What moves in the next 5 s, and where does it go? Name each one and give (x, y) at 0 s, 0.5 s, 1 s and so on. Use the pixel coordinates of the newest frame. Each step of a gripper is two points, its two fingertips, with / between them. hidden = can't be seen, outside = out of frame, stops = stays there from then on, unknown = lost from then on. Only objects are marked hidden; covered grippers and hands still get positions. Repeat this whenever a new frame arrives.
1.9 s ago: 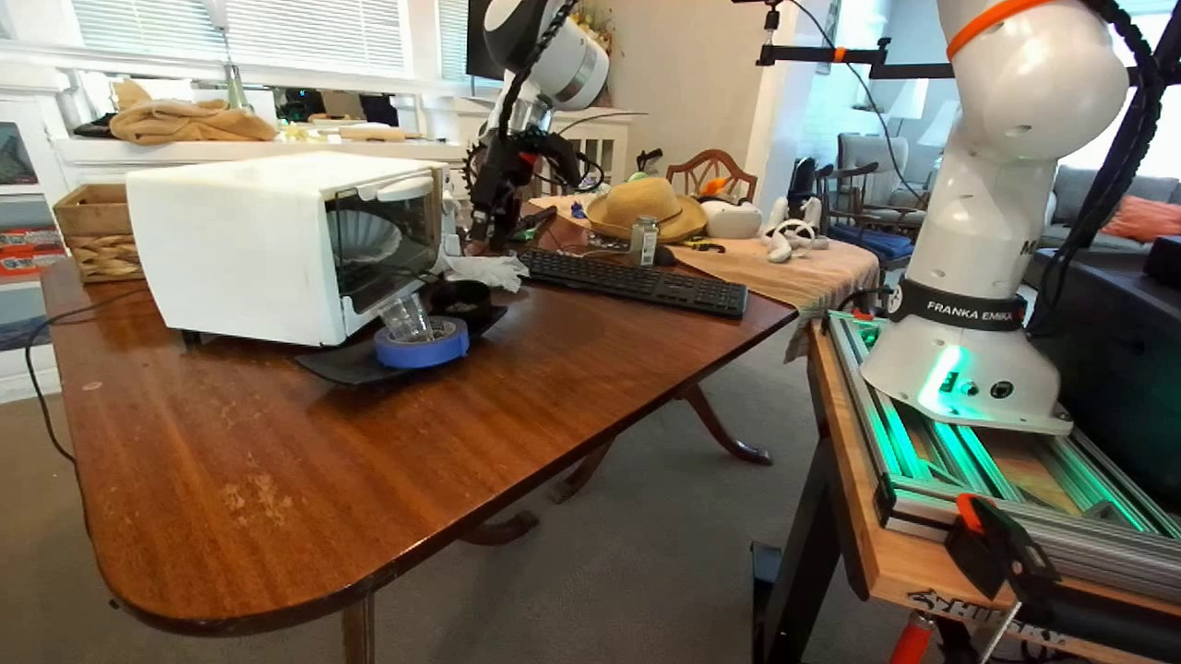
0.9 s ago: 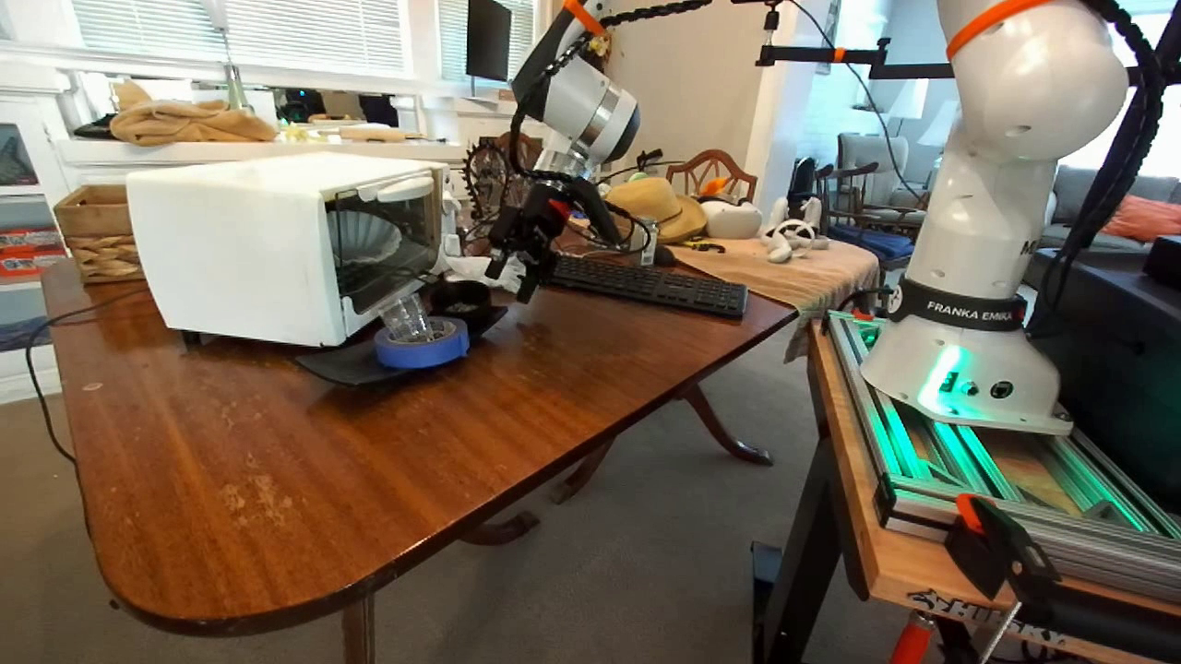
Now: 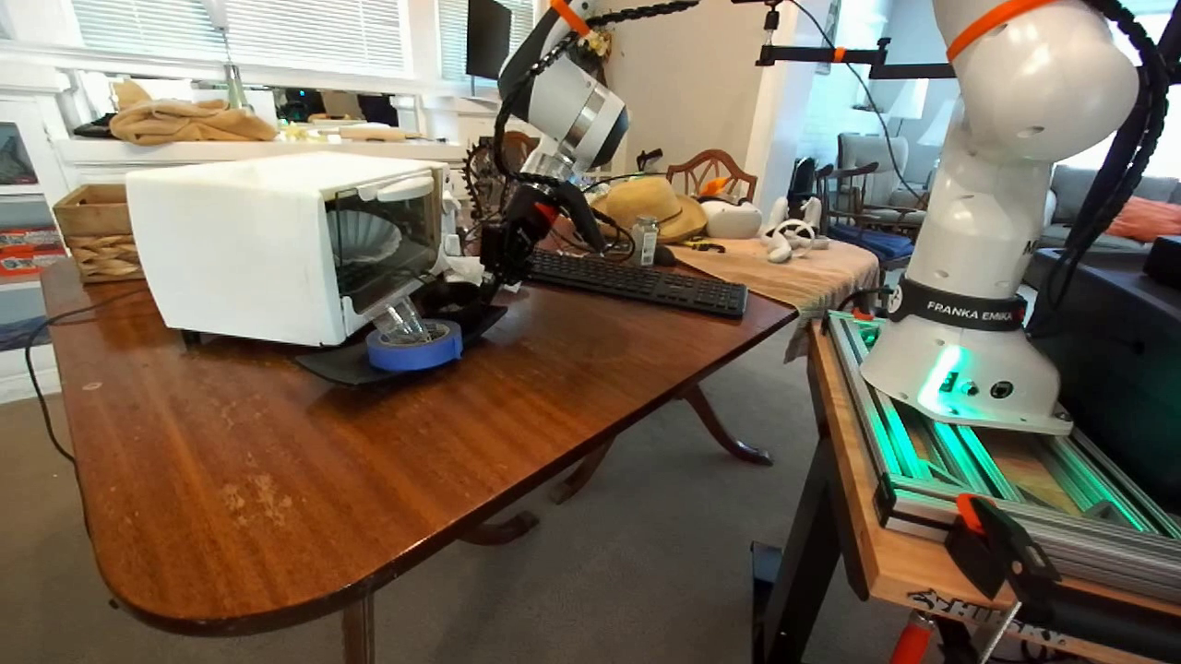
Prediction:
gripper: (485, 303)/(484, 301) (480, 309)/(470, 301) (479, 309)/(479, 308) (482, 309)/(481, 308) (485, 311)/(480, 306) (493, 306)/(493, 305) (508, 307)/(508, 307) (509, 304)/(508, 304) (508, 305)/(508, 305) (507, 310)/(501, 306) (513, 313)/(495, 299)

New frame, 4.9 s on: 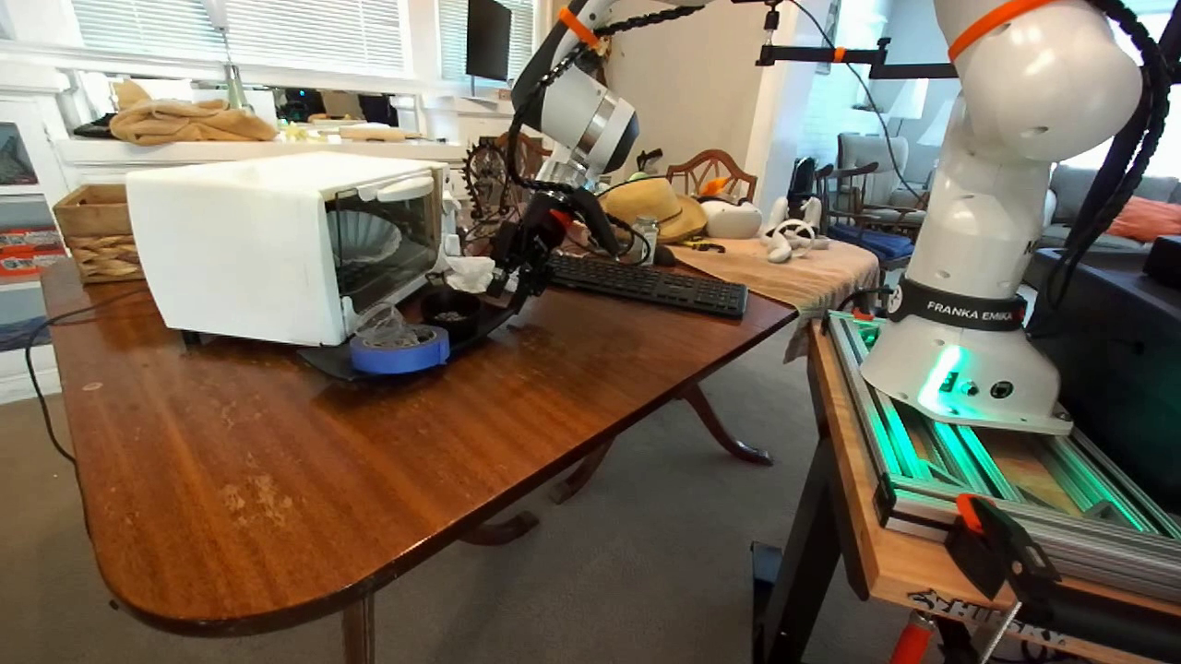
black rectangular tray: (410, 343) (406, 344) (399, 346) (388, 349) (403, 345) (438, 336) (457, 337) (493, 340) (510, 334) (526, 313) (541, 289)
blue tape roll: (400, 349) (398, 350) (392, 353) (379, 359) (395, 352) (433, 339) (456, 337) (495, 342) (514, 335) (530, 314) (546, 287)
clear plastic cup: (386, 330) (383, 331) (377, 335) (364, 341) (381, 334) (418, 321) (443, 321) (486, 327) (507, 319) (527, 293) (542, 266)
small black bowl: (450, 310) (447, 310) (440, 311) (427, 313) (441, 310) (472, 304) (488, 300) (513, 296) (525, 290) (536, 274) (549, 256)
gripper: (513, 313)/(495, 298) (500, 314)/(494, 309) (488, 321)/(474, 308) (466, 326)/(461, 322) (471, 320)/(469, 317) (509, 313)/(506, 310) (518, 309)/(516, 306) (539, 300)/(539, 297) (547, 296)/(546, 293) (551, 282)/(551, 278) (568, 267)/(568, 263)

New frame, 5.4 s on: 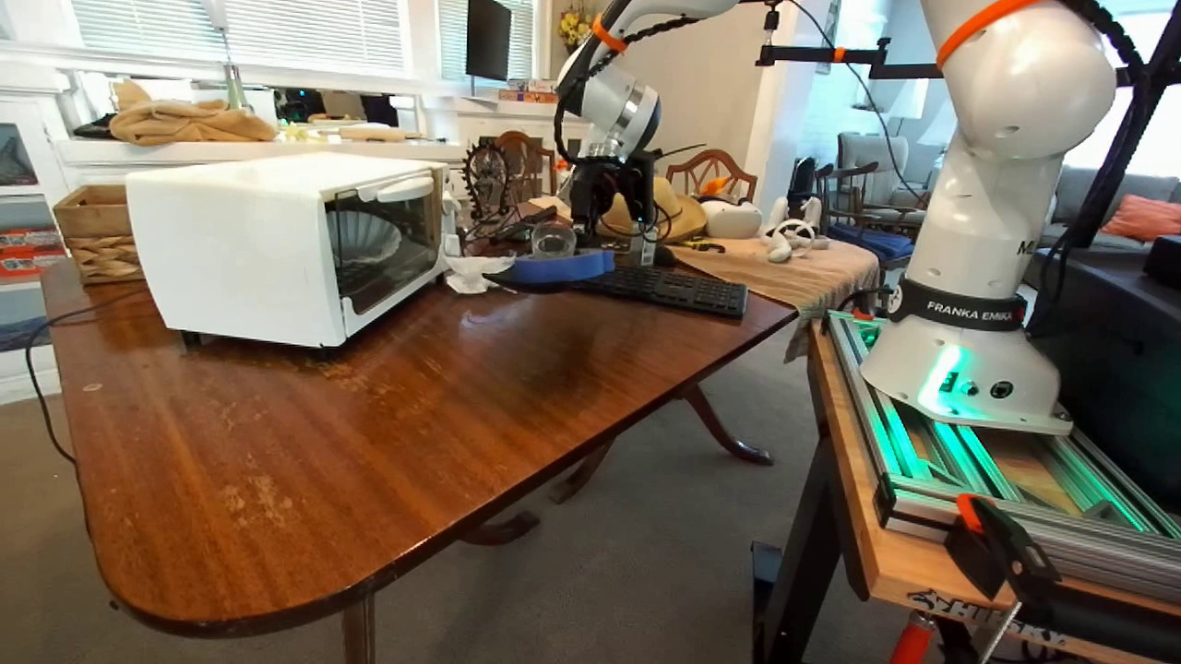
black rectangular tray: (554, 269) (545, 273) (533, 245) (535, 191) (522, 152) (519, 152) (495, 143) (468, 131) (456, 125) stops
blue tape roll: (559, 266) (551, 271) (537, 242) (538, 186) (526, 147) (523, 147) (499, 136) (473, 124) (460, 118) stops
clear plastic cup: (554, 243) (543, 249) (528, 221) (532, 163) (521, 123) (517, 123) (495, 112) (469, 98) (456, 90) stops
small black bowl: (559, 242) (551, 245) (544, 220) (543, 170) (531, 135) (528, 135) (506, 126) (481, 115) stops
gripper: (580, 255)/(579, 251) (576, 256)/(575, 253) (567, 226)/(567, 223) (562, 183)/(562, 179) (548, 150)/(548, 146) (546, 151)/(545, 146) (527, 138)/(527, 134) (492, 124)/(492, 119) (478, 124)/(478, 119) stops

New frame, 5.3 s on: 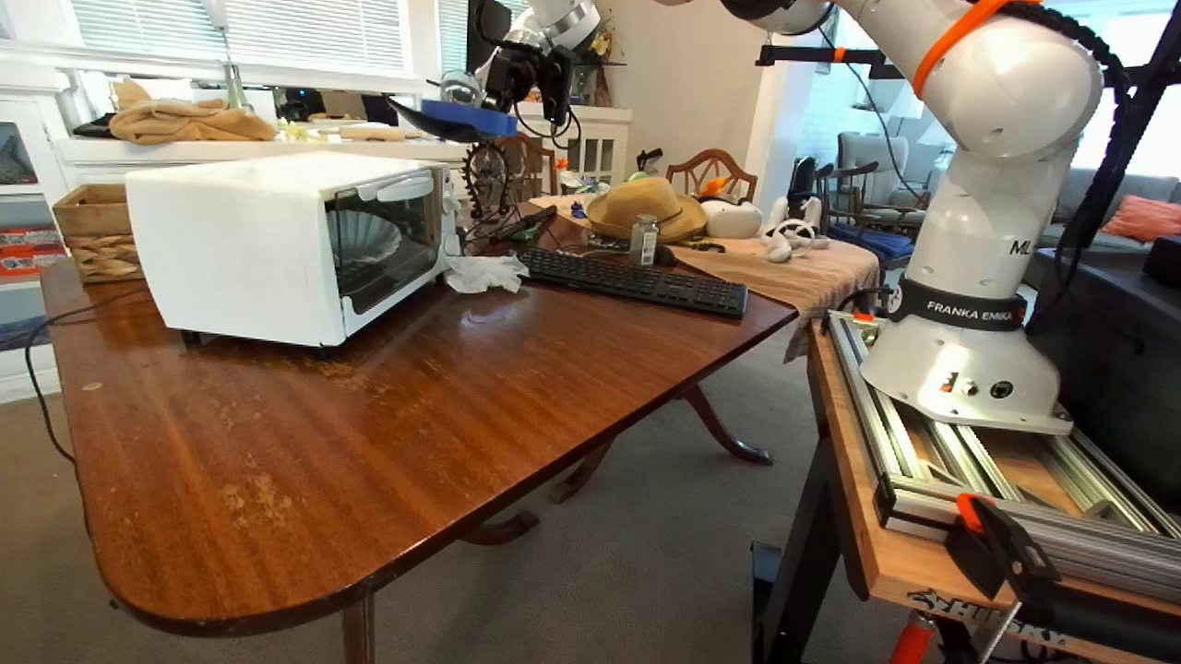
black rectangular tray: (461, 125) (443, 114) (424, 102) (407, 93) (385, 99) (351, 111) (328, 124) (324, 128) (317, 128) (306, 127) (303, 126)
blue tape roll: (467, 118) (446, 103) (426, 88) (407, 76) (384, 79) (348, 89) (322, 103) (319, 108) (311, 110) (300, 109) (297, 108)
clear plastic cup: (461, 92) (440, 78) (418, 63) (398, 52) (374, 56) (336, 68) (309, 83) (306, 88) (298, 90) (287, 89) (284, 87)
small black bowl: (474, 111) (463, 103) (452, 95) (441, 89) (422, 95) (391, 106) (370, 115) (367, 118) (360, 121) (351, 122) (349, 120)
gripper: (486, 130)/(486, 126) (500, 109)/(500, 103) (487, 106)/(486, 101) (471, 113)/(470, 108) (461, 121)/(459, 117) (430, 129)/(428, 125) (415, 144)/(412, 139) (417, 151)/(414, 147) (407, 148)/(405, 144) (399, 148)/(396, 143) (399, 149)/(395, 143)

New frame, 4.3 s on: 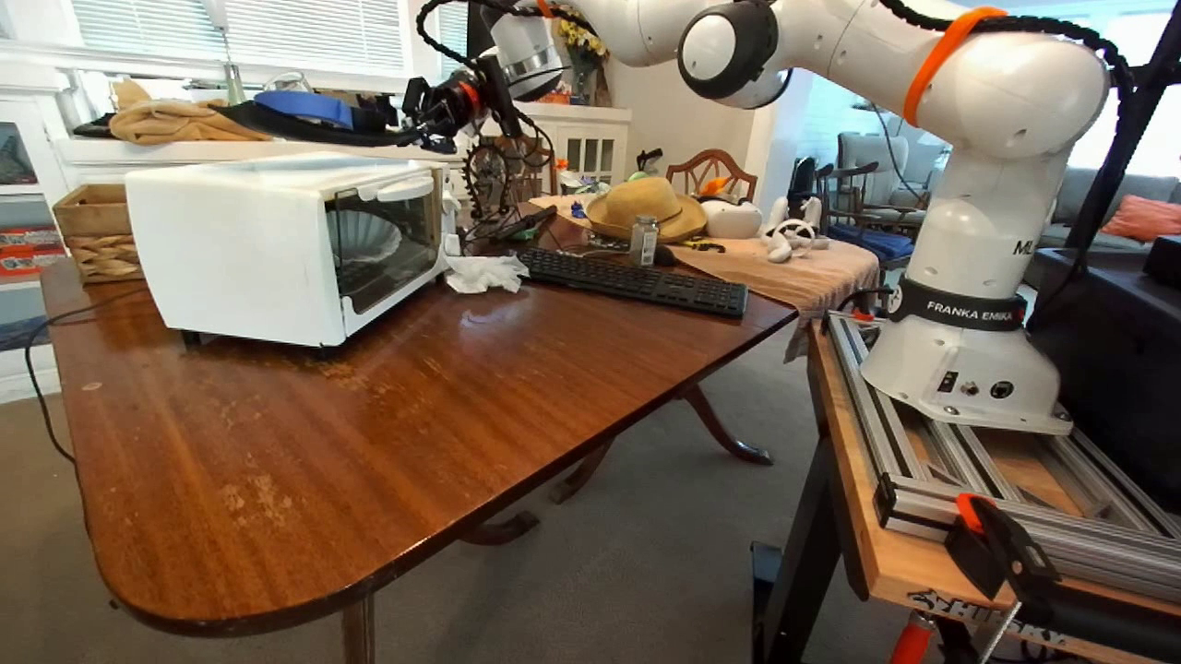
black rectangular tray: (308, 127) (303, 127) (303, 124) (303, 122) (304, 124) (308, 132) (312, 140) (310, 146) (303, 150) (293, 153) (290, 155)
blue tape roll: (303, 109) (297, 109) (297, 106) (299, 103) (300, 105) (304, 116) (308, 128) (306, 137) (299, 141) (288, 146) (284, 145)
clear plastic cup: (290, 89) (285, 89) (284, 84) (286, 81) (287, 82) (289, 94) (291, 106) (287, 116) (281, 121) (269, 125) (266, 125)
gripper: (402, 149)/(399, 144) (398, 148)/(395, 143) (397, 144)/(395, 139) (399, 140)/(397, 135) (399, 140)/(396, 135) (403, 146)/(401, 141) (409, 150)/(406, 146) (401, 145)/(398, 140) (395, 146)/(392, 142) (386, 151)/(383, 146) (384, 152)/(370, 128)

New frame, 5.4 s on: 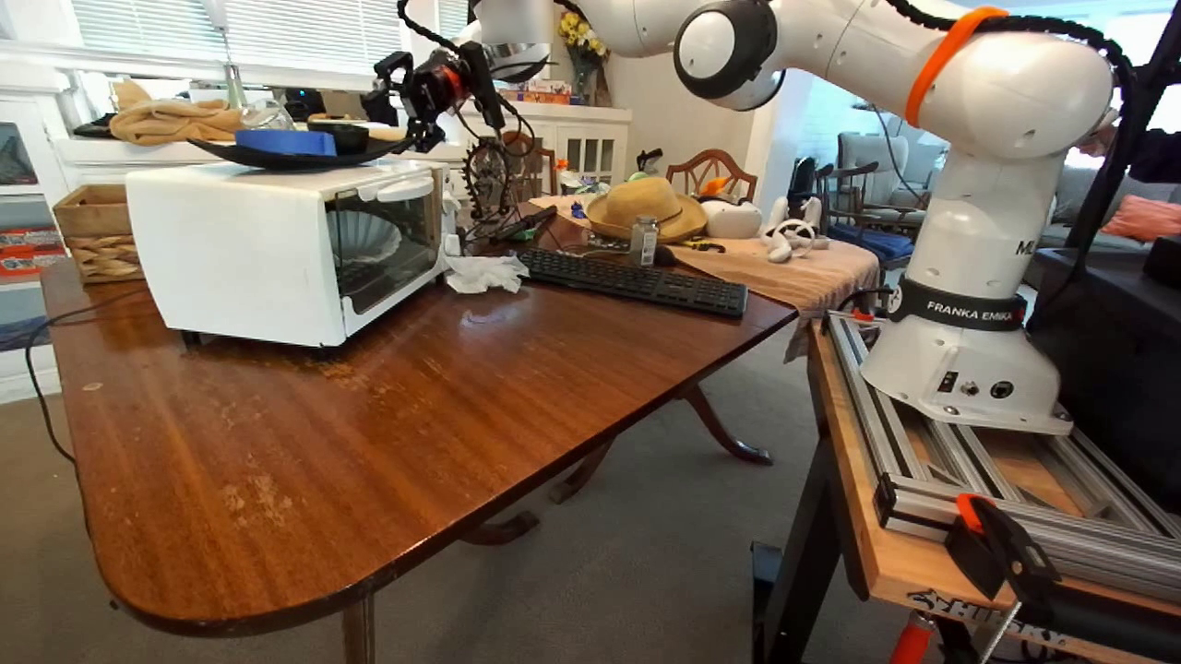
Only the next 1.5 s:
gripper: (395, 154)/(370, 109) (418, 128)/(388, 80) (462, 58)/(416, 3) (487, 31)/outside

